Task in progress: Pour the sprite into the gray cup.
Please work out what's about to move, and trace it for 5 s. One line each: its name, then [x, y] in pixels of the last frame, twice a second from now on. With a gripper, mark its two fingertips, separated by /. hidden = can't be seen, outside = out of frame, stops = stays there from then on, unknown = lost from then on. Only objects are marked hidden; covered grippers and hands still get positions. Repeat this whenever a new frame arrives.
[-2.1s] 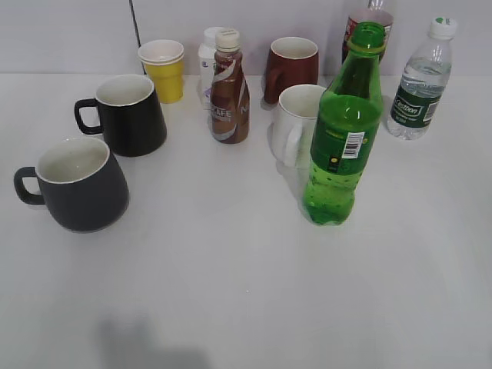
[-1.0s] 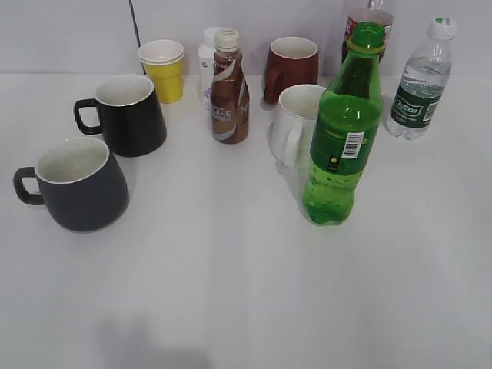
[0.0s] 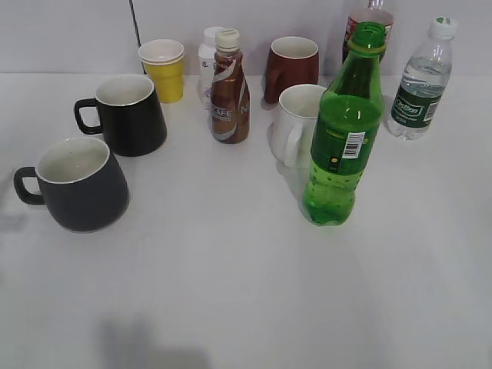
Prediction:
gray mug: [79, 184] [79, 184] [79, 184] [81, 176] [82, 157] [75, 114] [71, 100] stops
robot's left gripper: outside outside [3, 183]/[24, 188] [35, 167]/[39, 168] [39, 146]/[43, 147] [18, 83]/[22, 84] [14, 72]/[18, 74] stops
robot's right gripper: outside outside outside outside outside outside outside outside outside [432, 131]/[455, 115] [467, 51]/outside

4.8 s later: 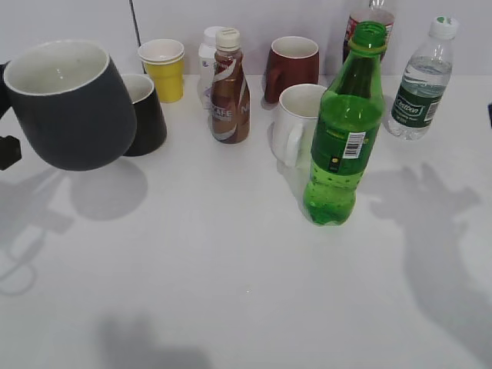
gray mug: [69, 104] [69, 104] [69, 104] [69, 104] [69, 104] [70, 104] [70, 105] [69, 102] [64, 95] [61, 91] [61, 91]
robot's left gripper: [14, 75]/[18, 77] [14, 75]/[18, 77] [14, 75]/[18, 77] [14, 75]/[18, 77] [14, 75]/[18, 77] [14, 75]/[18, 77] [14, 75]/[18, 77] [13, 74]/[17, 76] [5, 64]/[9, 66] [1, 61]/[6, 62] [1, 61]/[6, 62]
robot's right gripper: outside [406, 72]/[427, 78] [339, 280]/[357, 277] [432, 195]/[455, 190] [440, 217]/[463, 215] [447, 222]/[469, 211] [454, 155]/[477, 143] outside [418, 151]/[445, 135] [370, 171]/[424, 138] [340, 217]/[386, 198]

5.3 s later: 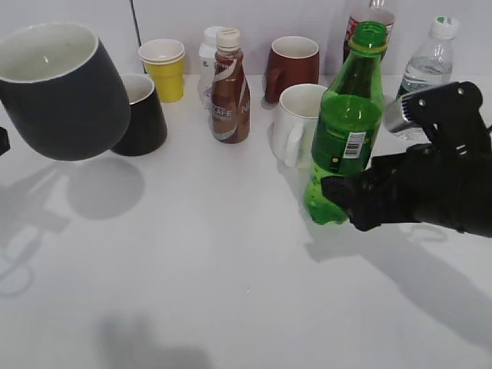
gray mug: [61, 91] [62, 93] [102, 139] [165, 166] [198, 174] [217, 175] [240, 175] [248, 175] [250, 178] [252, 178] [250, 169]
green Sprite bottle: [344, 131] [344, 122] [354, 120] [358, 84] [357, 58] [357, 60] [359, 67] [358, 62] [357, 57] [356, 55] [348, 48]
robot's left gripper: [1, 61]/[6, 62] [3, 61]/[8, 64] [33, 85]/[37, 88] [124, 114]/[127, 118] [152, 127]/[156, 130] [167, 118]/[170, 122] [198, 127]/[201, 130] [199, 127]/[202, 130] stops
robot's right gripper: [328, 188]/[373, 171] [321, 172]/[343, 167] [327, 180]/[349, 170] [372, 135]/[394, 112] [384, 99]/[397, 67] [380, 76]/[388, 42] [390, 69]/[392, 34] [394, 52]/[393, 17] [395, 49]/[393, 14] [394, 48]/[392, 13] [389, 53]/[392, 18]

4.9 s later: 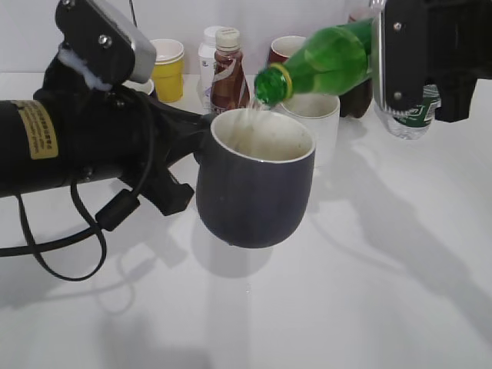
gray mug: [254, 176] [239, 145] [155, 78] [68, 114] [77, 152] [82, 169] stops
green Sprite bottle: [354, 54] [328, 32] [361, 50] [400, 63] [407, 61] [407, 63] [408, 60] [425, 86] [420, 98] [410, 103] [407, 105]
robot's left gripper: [204, 129]/[207, 132] [190, 105]/[193, 108] [106, 57]/[110, 59] [3, 102]/[8, 102] [17, 142]/[21, 143] [27, 158]/[37, 159] [15, 153]/[37, 156] outside/[16, 134] outside/[16, 121] outside/[16, 121] outside/[7, 106]
robot's right gripper: [393, 50]/[392, 15] [363, 67]/[376, 33] [350, 96]/[377, 83] [382, 106]/[410, 100] [387, 103]/[415, 97] [385, 107]/[412, 100] [385, 108]/[412, 102] [412, 127]/[439, 124] [392, 150]/[417, 147] [375, 148]/[420, 141] [403, 86]/[456, 78]

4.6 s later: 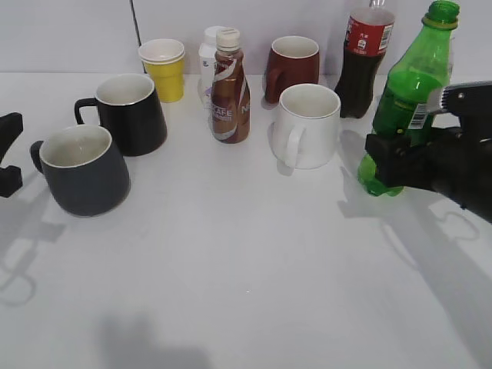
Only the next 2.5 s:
robot's left gripper: outside/[16, 121] outside/[1, 85] outside stops
robot's right gripper: [376, 145]/[421, 139] [416, 68]/[471, 58] outside outside stops

